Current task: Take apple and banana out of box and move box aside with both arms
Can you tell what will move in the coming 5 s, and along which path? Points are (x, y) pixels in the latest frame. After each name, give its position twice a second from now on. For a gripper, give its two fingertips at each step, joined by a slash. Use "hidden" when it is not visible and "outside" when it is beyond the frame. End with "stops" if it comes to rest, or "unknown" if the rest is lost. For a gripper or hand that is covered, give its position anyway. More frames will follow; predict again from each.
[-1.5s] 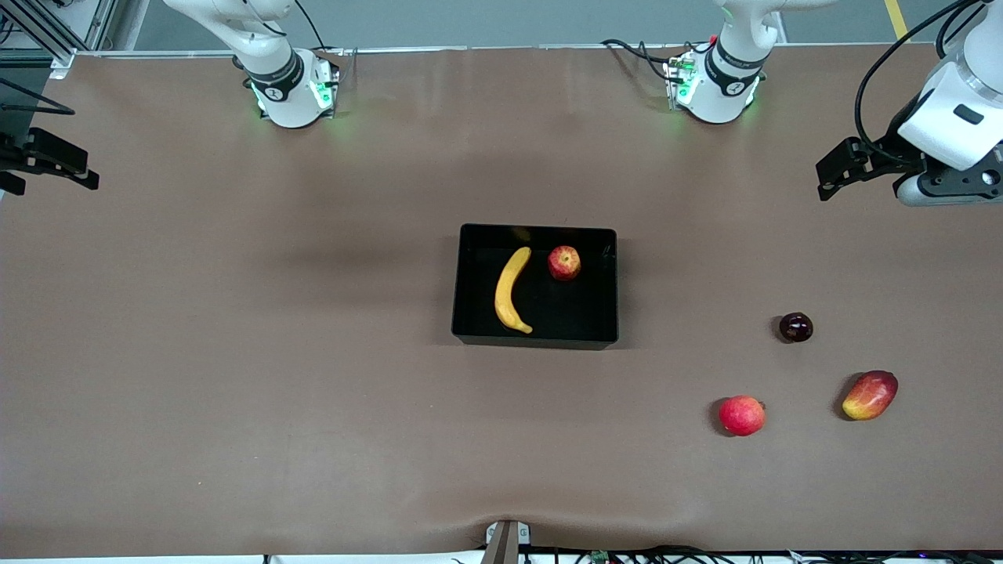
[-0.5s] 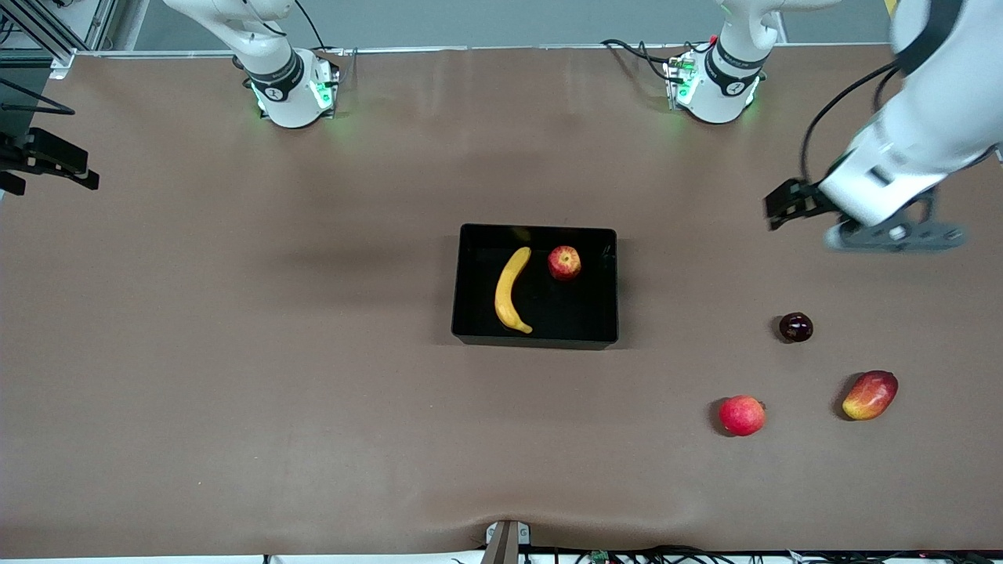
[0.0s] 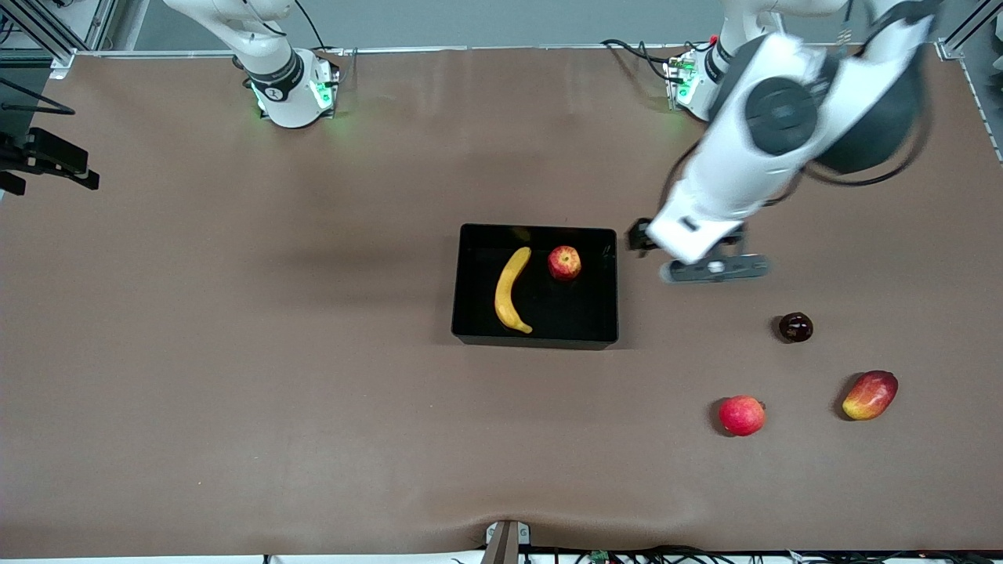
red apple: (564, 262) hidden hidden hidden hidden hidden (566, 279) (620, 308) (700, 334) (767, 347) (775, 355)
robot's left gripper: (640, 253)/(696, 249) (559, 275)/(605, 263) (547, 274)/(588, 264) (547, 274)/(587, 264) (546, 273)/(584, 262) (544, 267)/(571, 259) (543, 276)/(571, 269) (598, 303)/(632, 298) (690, 334)/(724, 334) (759, 344)/(793, 348) (755, 351)/(785, 355)

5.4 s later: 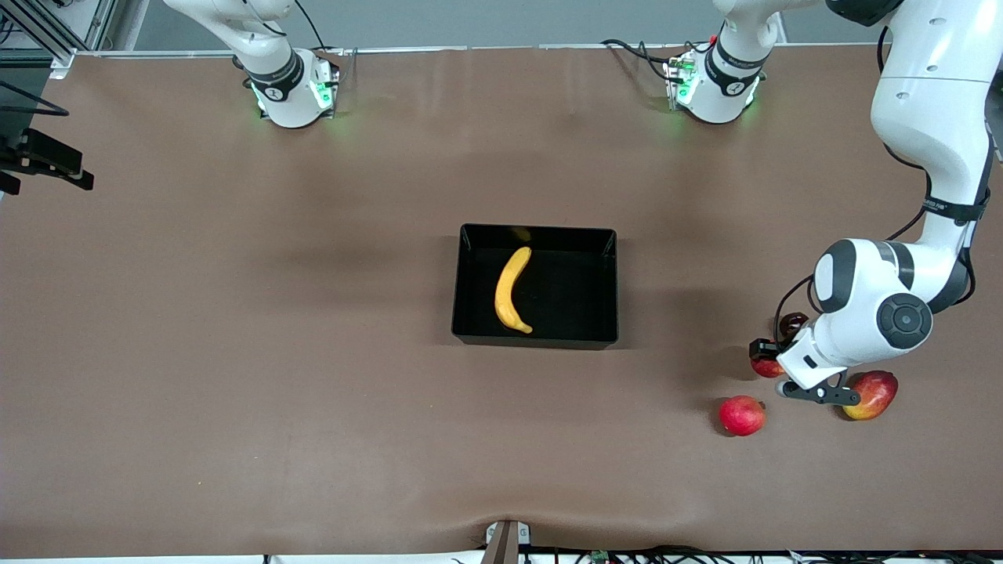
yellow banana: (509, 291) (509, 291) (509, 291) (509, 291) (509, 291) (509, 291) (509, 291) (509, 291) (511, 294) (518, 295) (568, 301)
robot's left gripper: (755, 358)/(785, 362) (746, 360)/(779, 364) (744, 355)/(791, 360) (666, 325)/(713, 322) (575, 301)/(620, 295) (523, 296)/(566, 292) (495, 298)/(536, 296) (485, 297)/(521, 295) (494, 298)/(509, 298) (498, 303)/(514, 303) (535, 301)/(554, 299)
robot's right gripper: (21, 188)/(89, 183) (20, 188)/(89, 184) (20, 188)/(88, 184) (20, 188)/(88, 184) (20, 188)/(88, 184) (24, 205)/(92, 201) (50, 247)/(113, 242) (53, 248)/(117, 242) (77, 262)/(137, 257) (104, 267)/(158, 261) (208, 274)/(259, 274)

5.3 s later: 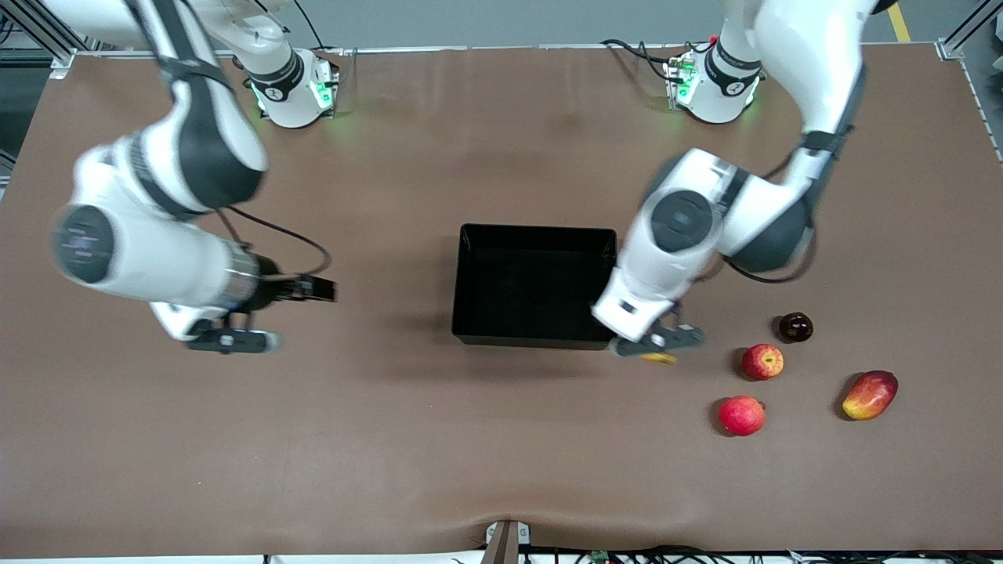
yellow banana: (644, 318) (754, 348) (809, 382) (815, 405) (804, 414) stops
black box: (536, 285) (536, 285) (536, 285) (535, 287) (503, 297) (381, 305) (255, 309) (226, 304) stops
robot's left gripper: (614, 324)/(634, 321) (730, 355)/(750, 357) (790, 382)/(809, 388) (801, 410)/(820, 416) (782, 411)/(800, 417) (788, 414)/(832, 425) (806, 400)/(855, 411) (828, 359)/(884, 370) (826, 328)/(883, 333) (807, 314)/(864, 314) (817, 305)/(877, 302)
robot's right gripper: (283, 295)/(332, 296) (412, 293)/(458, 297) (425, 305)/(467, 306) (457, 292)/(466, 293) (430, 299)/(432, 299) (280, 304)/(283, 305) (169, 316)/(171, 316) (147, 313)/(150, 313) (131, 319)/(150, 317) (79, 364)/(129, 348) (90, 330)/(145, 313)

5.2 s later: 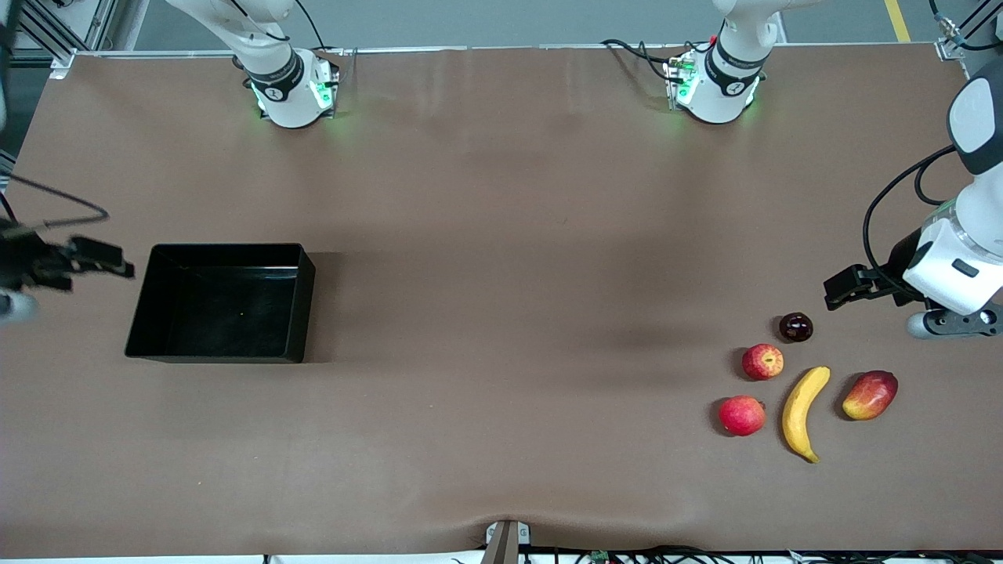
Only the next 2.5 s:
robot's left gripper: (829, 305)/(891, 301) (834, 280)/(900, 277) (821, 232)/(891, 230) (830, 209)/(900, 208) (822, 203)/(891, 203) (820, 202)/(888, 203)
robot's right gripper: (73, 286)/(131, 274) (55, 172)/(120, 171) (54, 153)/(121, 149) (34, 170)/(103, 165) stops

